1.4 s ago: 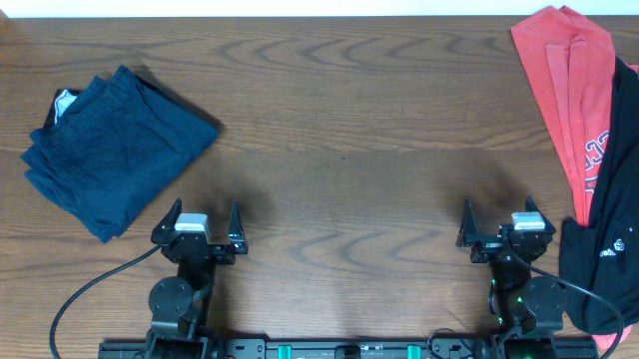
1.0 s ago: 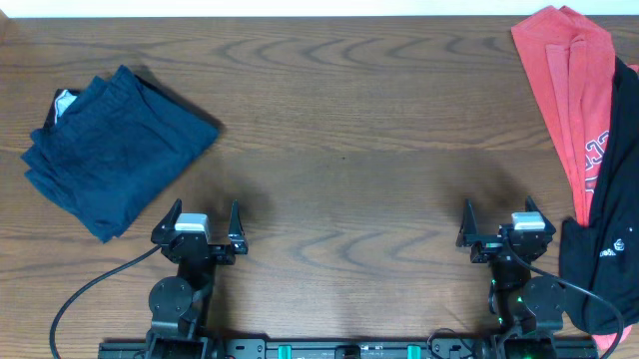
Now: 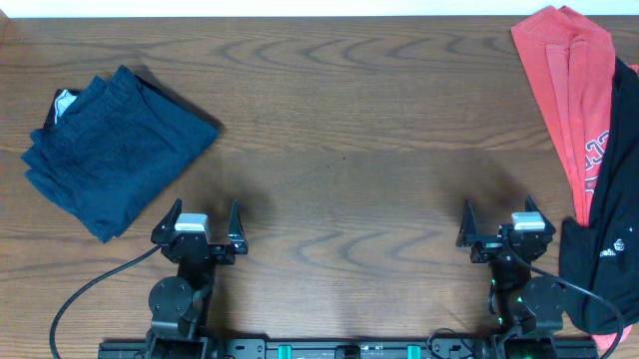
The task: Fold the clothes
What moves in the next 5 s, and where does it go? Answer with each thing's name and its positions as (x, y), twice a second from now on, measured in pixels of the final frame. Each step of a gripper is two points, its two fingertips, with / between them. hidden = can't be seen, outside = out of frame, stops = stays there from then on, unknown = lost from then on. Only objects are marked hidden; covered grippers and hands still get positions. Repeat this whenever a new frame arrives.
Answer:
black t-shirt with white logo: (611, 211) (611, 211) (611, 211) (611, 211) (611, 211) (610, 209) (621, 168) (549, 165) (441, 160) stops
red t-shirt with lettering: (589, 150) (589, 150) (589, 150) (589, 150) (589, 150) (589, 150) (589, 150) (583, 152) (543, 160) (538, 164) (532, 168)
robot's left gripper: (183, 202)/(236, 204) (184, 202)/(236, 203) (185, 201)/(237, 201) (189, 198)/(240, 197) (192, 199)/(243, 198) (192, 199)/(243, 198) (192, 198)/(243, 198) (192, 198)/(243, 198) (192, 198)/(243, 198) (224, 172)/(270, 173) (308, 186)/(345, 186)
robot's right gripper: (468, 201)/(524, 199) (468, 200)/(522, 200) (476, 204)/(531, 209) (491, 187)/(543, 203) (552, 225)/(585, 250) (578, 251)/(578, 251) outside (476, 141)/(476, 141) (343, 123)/(370, 96) (475, 127)/(531, 137) (519, 166)/(576, 185)

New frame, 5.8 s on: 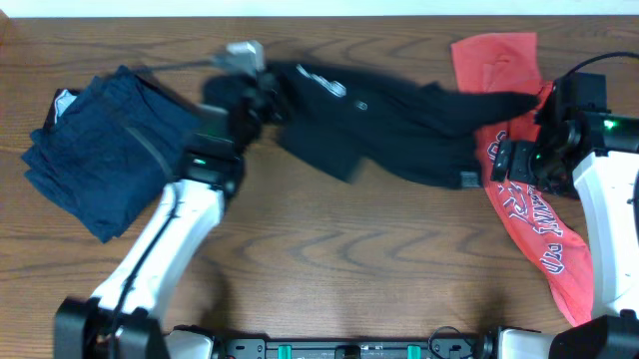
black t-shirt with white logo: (384, 122) (330, 105) (326, 107) (325, 116) (322, 133) (319, 138) (319, 138) (321, 134) stops
red t-shirt with lettering: (525, 169) (521, 165) (521, 165) (539, 163) (582, 165) (604, 179) stops
robot's left gripper: (272, 70)/(276, 70) (276, 134)/(318, 132) (343, 178)/(380, 178) (327, 224)/(328, 224) (256, 247)/(257, 247) (248, 241)/(249, 241) (248, 240)/(249, 240) (246, 245)/(247, 245) (238, 254)/(239, 254) (265, 244)/(266, 244) (268, 242)/(272, 240)
robot's right gripper: (496, 172)/(549, 185) (477, 174)/(513, 181) (463, 150)/(483, 152) (485, 151)/(507, 155) (601, 194)/(624, 216) (503, 124)/(529, 137) (408, 130)/(432, 129) (430, 96)/(439, 97) (482, 116)/(512, 124) (475, 134)/(504, 142) (471, 130)/(497, 137)

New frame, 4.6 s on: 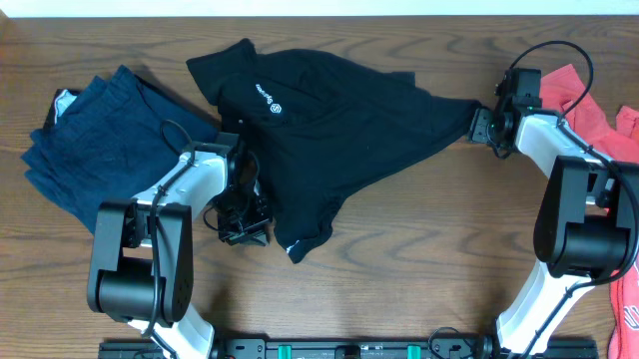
black t-shirt with white logo: (321, 132) (321, 132) (321, 132) (321, 132) (321, 132) (326, 135) (332, 138) (333, 139) (337, 135) (354, 144) (372, 148)
robot's left gripper: (267, 244)/(269, 243) (268, 242)/(272, 240) (268, 242)/(272, 240) (268, 242)/(272, 240) (268, 242)/(272, 240) (259, 245)/(282, 237) (263, 236)/(289, 225) (281, 208)/(288, 206) (270, 189)/(270, 189) (182, 96)/(183, 96) (171, 81)/(172, 81)
robot's right gripper: (475, 129)/(503, 136) (471, 130)/(498, 138) (472, 123)/(499, 133) (481, 119)/(501, 127) (477, 123)/(487, 127) (488, 154)/(488, 154) (490, 175)/(490, 175) (490, 177)/(490, 177) (490, 177)/(490, 177) (581, 102)/(581, 102) (637, 81)/(637, 81)

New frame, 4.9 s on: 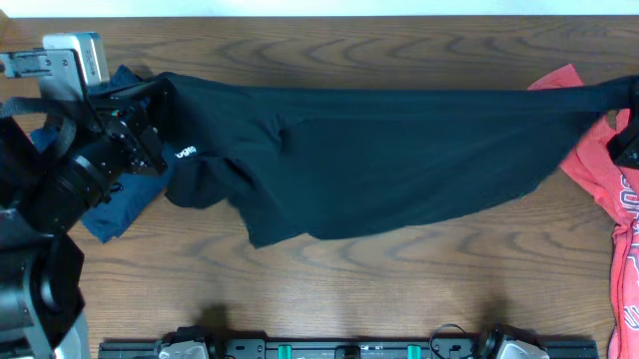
black t-shirt with white logo: (371, 154) (374, 127) (377, 101) (380, 101) (382, 158) (384, 155) (384, 147) (384, 149) (384, 149) (387, 158) (391, 172)
robot's left gripper: (167, 85)/(168, 85) (221, 9)/(222, 9) outside (250, 136)/(251, 136) (259, 257)/(259, 257) (276, 185)/(277, 185) (276, 156)/(284, 154) (252, 186)/(272, 181) (244, 209)/(264, 204) (242, 226)/(243, 226) (228, 236)/(230, 236)
robot's right gripper: outside (587, 42)/(587, 42) outside (569, 144)/(569, 144) (550, 233)/(550, 233) (543, 188)/(543, 188) (532, 164)/(547, 172) (525, 181)/(550, 193) (511, 202)/(528, 211) (524, 223)/(524, 223) (526, 234)/(540, 241)

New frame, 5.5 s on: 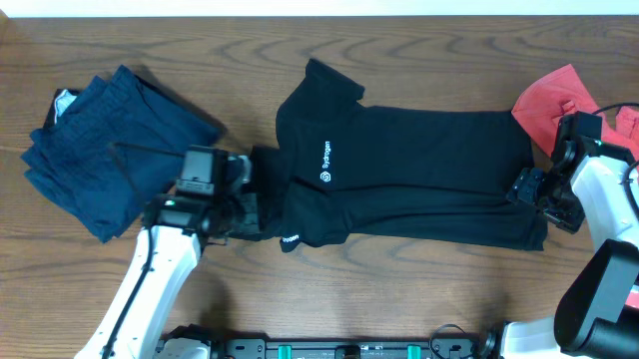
black t-shirt with white logo: (391, 172) (391, 171) (390, 171) (390, 171) (378, 177) (360, 186) (354, 188) stops
robot's left gripper: (249, 215)/(268, 214) (296, 216)/(298, 216) (288, 169)/(296, 168) (264, 200)/(284, 197) (253, 220)/(269, 218) (214, 261)/(235, 255) (212, 135)/(256, 127) (251, 95)/(286, 94) (283, 101)/(285, 101) (277, 82)/(278, 82) (278, 99)/(279, 99)
robot's right gripper: (518, 202)/(557, 223) (516, 204)/(552, 224) (516, 204)/(550, 224) (518, 207)/(552, 226) (522, 205)/(552, 221) (512, 187)/(531, 197) (480, 166)/(509, 176) (478, 172)/(507, 182) (481, 166)/(506, 174) (481, 121)/(515, 129) (463, 110)/(499, 116)

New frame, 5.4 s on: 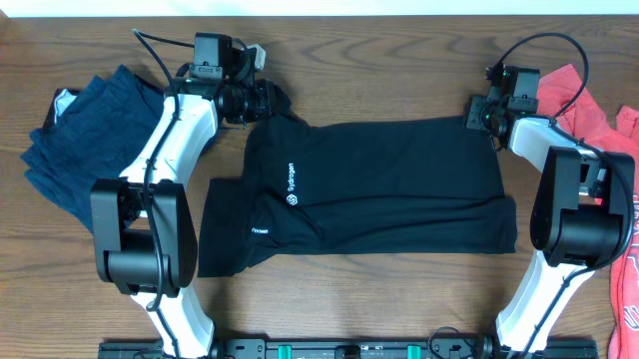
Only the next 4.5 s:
black t-shirt with white logo: (354, 189) (354, 189) (354, 190) (354, 199) (352, 221) (353, 219) (353, 219) (353, 221) (353, 224) (353, 226)
robot's left gripper: (278, 103)/(279, 103) (278, 104)/(279, 104) (278, 107)/(278, 107) (270, 137)/(271, 137) (246, 203)/(247, 203) (231, 225)/(247, 222) (245, 210)/(260, 207) (251, 245)/(265, 242) (248, 240)/(263, 237) (248, 201)/(272, 195)
robot's right gripper: (468, 107)/(487, 110) (477, 113)/(477, 113) (482, 117)/(482, 117) (509, 132)/(509, 132) (518, 185)/(518, 185) (512, 204)/(533, 207) (495, 217)/(524, 225) (489, 219)/(498, 221) (494, 218)/(495, 218) (495, 217)/(495, 217)

